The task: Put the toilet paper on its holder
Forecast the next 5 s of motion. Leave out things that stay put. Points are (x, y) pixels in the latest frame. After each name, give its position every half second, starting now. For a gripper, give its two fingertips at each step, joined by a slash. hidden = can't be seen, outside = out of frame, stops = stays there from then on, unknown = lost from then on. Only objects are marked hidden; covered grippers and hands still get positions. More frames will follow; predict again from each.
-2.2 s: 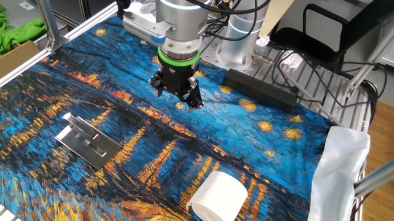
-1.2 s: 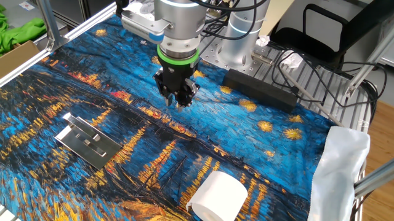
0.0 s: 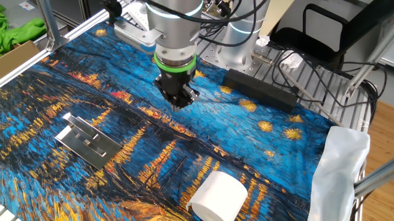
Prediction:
gripper: (177, 109)/(177, 109) (187, 120)/(187, 120) (194, 137)/(194, 137) (198, 146)/(198, 146) (198, 146)/(198, 146) (198, 146)/(198, 146) (198, 145)/(198, 145) (198, 145)/(198, 145) (198, 146)/(198, 146) (204, 159)/(204, 159) (212, 172)/(212, 172)

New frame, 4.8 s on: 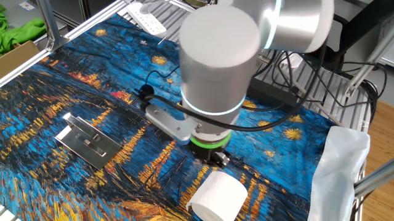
gripper: (205, 162)/(205, 162) (215, 177)/(215, 177) (220, 186)/(220, 186) (221, 190)/(221, 190) (221, 189)/(221, 189) (221, 190)/(221, 190) (221, 189)/(221, 189) (221, 196)/(221, 196) (224, 201)/(224, 201) stops

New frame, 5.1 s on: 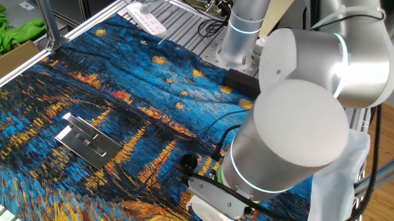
gripper: (230, 205)/(219, 198) (237, 210)/(210, 193) (243, 207)/(208, 186) (243, 203)/(208, 182) (241, 203)/(208, 182) (241, 206)/(208, 185) (240, 208)/(208, 187) (240, 210)/(208, 188) (238, 209)/(210, 190) stops

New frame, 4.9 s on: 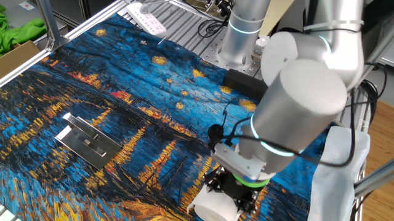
white toilet paper roll: (220, 200) (221, 199) (219, 192) (217, 183) (214, 172) (206, 164) (203, 164) stops
gripper: (240, 210)/(212, 191) (240, 207)/(213, 188) (237, 201)/(212, 179) (232, 193)/(210, 167) (220, 181)/(204, 152) (210, 177)/(201, 145) (205, 178)/(199, 145) (208, 176)/(197, 145) (212, 175)/(193, 148) stops

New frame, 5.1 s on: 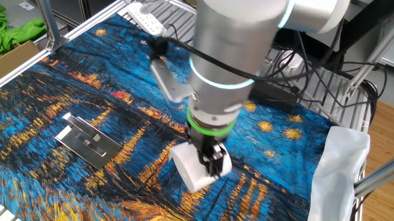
white toilet paper roll: (201, 165) (188, 148) (175, 137) (162, 130) (156, 126) (156, 126) (156, 126) (156, 126) (156, 126) (154, 121) (150, 114)
gripper: (209, 173)/(193, 145) (196, 151)/(178, 126) (176, 138)/(160, 114) (162, 135)/(146, 111) (161, 135)/(146, 111) (159, 135)/(149, 109) (157, 136)/(151, 109) (156, 137)/(152, 109) (155, 137)/(153, 109) (154, 137)/(154, 109) (151, 128)/(152, 100)

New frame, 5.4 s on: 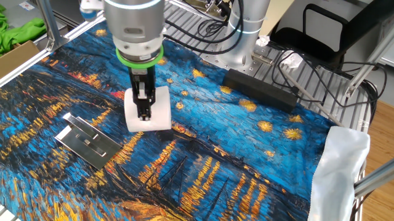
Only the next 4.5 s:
white toilet paper roll: (148, 109) (140, 109) (133, 116) (130, 122) (129, 126) (124, 132) stops
gripper: (144, 118)/(146, 91) (133, 116)/(140, 91) (123, 127)/(132, 102) (124, 127)/(134, 103) (122, 133)/(131, 109) (117, 138)/(128, 114) stops

